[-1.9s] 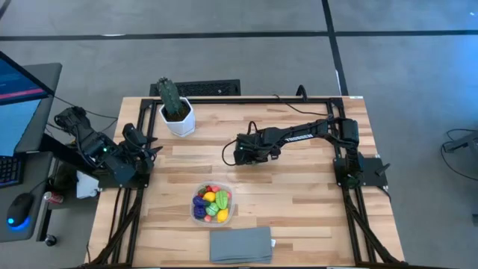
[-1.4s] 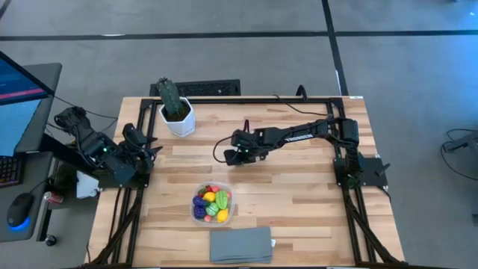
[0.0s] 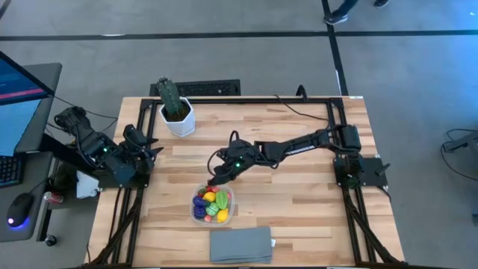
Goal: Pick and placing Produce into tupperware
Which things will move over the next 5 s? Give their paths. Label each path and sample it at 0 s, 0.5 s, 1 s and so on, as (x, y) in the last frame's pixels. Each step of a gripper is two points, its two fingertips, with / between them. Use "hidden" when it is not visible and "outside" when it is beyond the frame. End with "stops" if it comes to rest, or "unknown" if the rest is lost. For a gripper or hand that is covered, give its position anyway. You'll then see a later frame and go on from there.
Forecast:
robot's right gripper: (208, 184)/(212, 182) (210, 197)/(213, 195) (209, 201)/(213, 199) (209, 199)/(213, 196) (211, 196)/(216, 193) (211, 194)/(217, 191) (211, 194)/(216, 191) (209, 192)/(214, 190) (210, 196)/(215, 193) (211, 197)/(216, 195) (212, 192)/(218, 190)

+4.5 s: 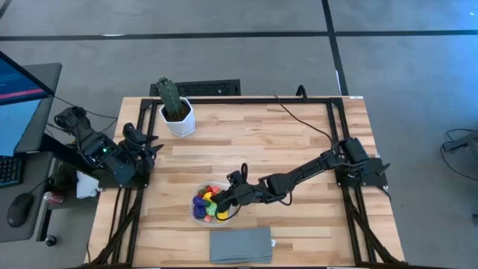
clear tupperware of toy produce: (212, 204) (212, 204) (211, 204) (207, 206) (202, 208) stops
robot's left gripper: (158, 138)/(163, 145) (158, 138)/(163, 145) (158, 137)/(163, 144) (158, 138)/(163, 145) (158, 139)/(163, 146) (158, 139)/(163, 146) (160, 136)/(165, 143) (160, 141)/(165, 147) (159, 132)/(164, 138) (172, 144)/(177, 150) (172, 147)/(176, 154)
robot's right gripper: (211, 197)/(216, 195) (212, 192)/(218, 190) (212, 191)/(218, 188) (202, 213)/(208, 208) (205, 211)/(210, 206) (202, 202)/(207, 196) (231, 161)/(235, 153) (250, 143)/(254, 135) (261, 146)/(262, 138) (281, 137)/(280, 130) (293, 138)/(292, 131)

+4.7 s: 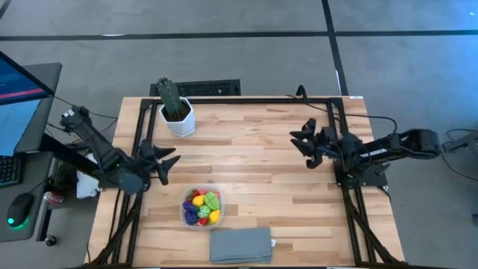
robot's left gripper: (176, 149)/(180, 156) (170, 146)/(173, 154) (162, 135)/(165, 145) (172, 145)/(174, 156) (172, 140)/(173, 149) (178, 141)/(178, 150) (169, 130)/(170, 138) (152, 120)/(153, 130) (169, 131)/(170, 140) (172, 136)/(172, 145) (172, 136)/(172, 145)
robot's right gripper: (288, 140)/(287, 133) (299, 137)/(299, 129) (314, 134)/(314, 127) (314, 135)/(314, 128) (314, 137)/(314, 129) (311, 147)/(309, 139) (315, 143)/(314, 135) (323, 138)/(322, 129) (321, 139)/(320, 131) (321, 145)/(319, 136) (313, 144)/(312, 136)

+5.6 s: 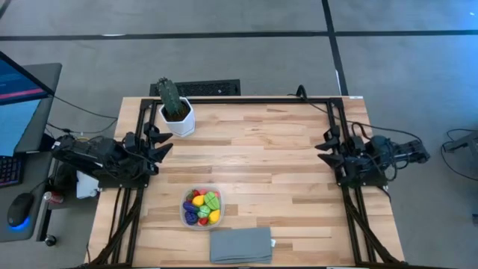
robot's left gripper: (173, 135)/(173, 143) (173, 135)/(173, 143) (173, 133)/(174, 142) (173, 133)/(174, 141) (174, 135)/(175, 144) (180, 140)/(180, 148) (180, 136)/(182, 144) (184, 163)/(181, 173) (176, 161)/(173, 171) (171, 174)/(165, 184) (170, 174)/(164, 183)
robot's right gripper: (317, 155)/(315, 147) (324, 149)/(321, 140) (323, 151)/(321, 142) (313, 159)/(310, 150) (307, 162)/(304, 154) (301, 164)/(299, 157) (300, 168)/(298, 162) stops

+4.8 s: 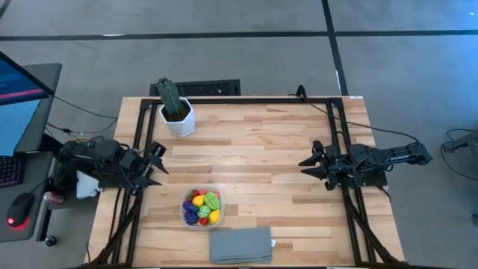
robot's left gripper: (168, 174)/(163, 184) (165, 178)/(158, 187) (177, 170)/(172, 179) (185, 167)/(181, 175) (188, 158)/(187, 166) stops
robot's right gripper: (301, 171)/(299, 164) (301, 171)/(299, 164) (301, 171)/(299, 164) (301, 171)/(299, 164) (301, 171)/(299, 164) (301, 171)/(299, 164) (300, 166)/(299, 158) (299, 157)/(299, 150) stops

